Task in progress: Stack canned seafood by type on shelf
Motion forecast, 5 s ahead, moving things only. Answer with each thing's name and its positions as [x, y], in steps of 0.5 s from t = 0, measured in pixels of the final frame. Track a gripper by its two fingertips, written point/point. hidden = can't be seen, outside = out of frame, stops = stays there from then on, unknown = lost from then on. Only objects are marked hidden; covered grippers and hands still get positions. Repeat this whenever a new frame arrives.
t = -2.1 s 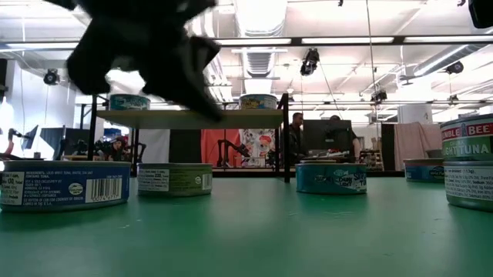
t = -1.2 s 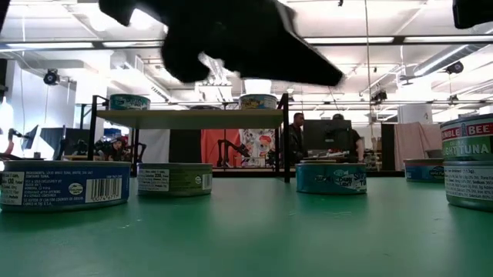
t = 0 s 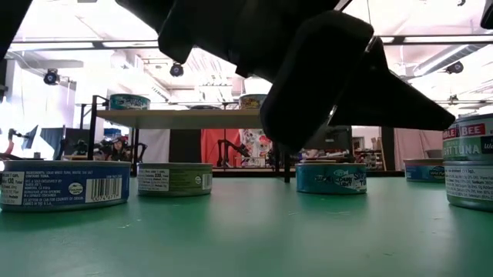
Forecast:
green Bumble Bee tuna can with red band: [490, 138] [486, 137] [491, 135] [480, 136] [471, 136] [470, 136] [470, 136] [468, 136] [468, 134] [463, 126] [454, 112]
green tuna can with barcode: [491, 186] [487, 186] [491, 188] [482, 188] [474, 188] [472, 188] [472, 188] [468, 188] [467, 189] [471, 189] [475, 189]
robot's left gripper: [449, 115]/[449, 115] [438, 129]/[438, 129] [447, 154]/[447, 154] [439, 150]/[439, 150] [408, 120]/[408, 120] [360, 124]/[360, 124] [380, 117]/[380, 117] [418, 133]/[418, 133] [429, 136]/[429, 136] [424, 143]/[424, 143] [413, 150]/[413, 150]
robot's right gripper: outside outside outside/[477, 135] [475, 140]/[470, 143] [446, 112]/[446, 112] outside outside outside outside outside [484, 72]/[485, 84]

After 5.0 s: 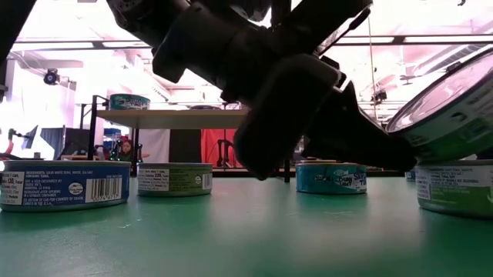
green Bumble Bee tuna can with red band: [454, 112] [449, 104] [445, 100] [441, 96] [432, 88] [435, 92] [453, 110] [449, 110] [432, 74] [394, 1] [359, 1]
robot's left gripper: [413, 150]/[413, 150] [410, 150]/[410, 150] [410, 153]/[410, 153] [406, 153]/[406, 153] [397, 146]/[397, 146] [396, 131]/[396, 131] [400, 118]/[400, 118] [396, 123]/[396, 123] [375, 98]/[375, 98] [257, 22]/[257, 22] [205, 9]/[205, 9]
robot's right gripper: [484, 72]/[485, 84] [474, 63]/[481, 99] [457, 61]/[478, 105] [454, 54]/[482, 106] [429, 36]/[453, 95] [409, 38]/[432, 93] [396, 69]/[420, 114] [414, 91]/[425, 116] [421, 51]/[423, 66] outside outside

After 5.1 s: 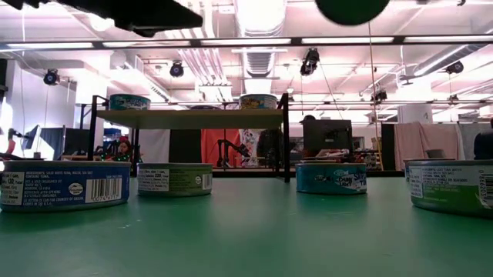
robot's left gripper: [201, 21]/[201, 21] [198, 18]/[198, 18] outside outside outside outside outside outside outside outside outside

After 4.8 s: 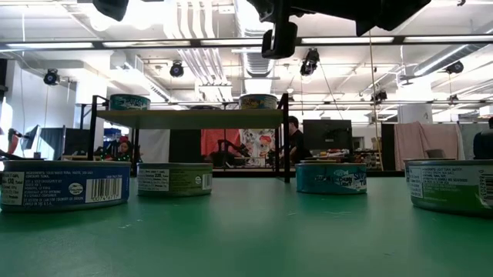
green Bumble Bee tuna can with red band: hidden hidden hidden hidden [170, 65] [170, 80] [169, 95] [170, 95] [172, 95] [174, 94] [176, 100]
robot's left gripper: outside outside outside [161, 17]/[160, 26] [163, 64]/[162, 71] [163, 86]/[161, 94] [164, 89]/[162, 97] [164, 89]/[161, 100] [167, 87]/[163, 101] [172, 78]/[169, 94] [171, 80]/[168, 95]
robot's right gripper: outside outside/[215, 3] outside outside outside outside outside stops

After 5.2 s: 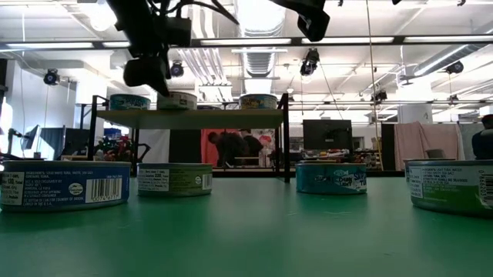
robot's left gripper: [170, 79]/[167, 94] [171, 71]/[170, 87] [162, 53]/[160, 62] [167, 40]/[167, 40] [176, 76]/[176, 76] [177, 88]/[177, 88] [180, 87]/[180, 87] [179, 93]/[179, 93] [177, 98]/[177, 98] [173, 97]/[173, 97] [170, 98]/[170, 98]

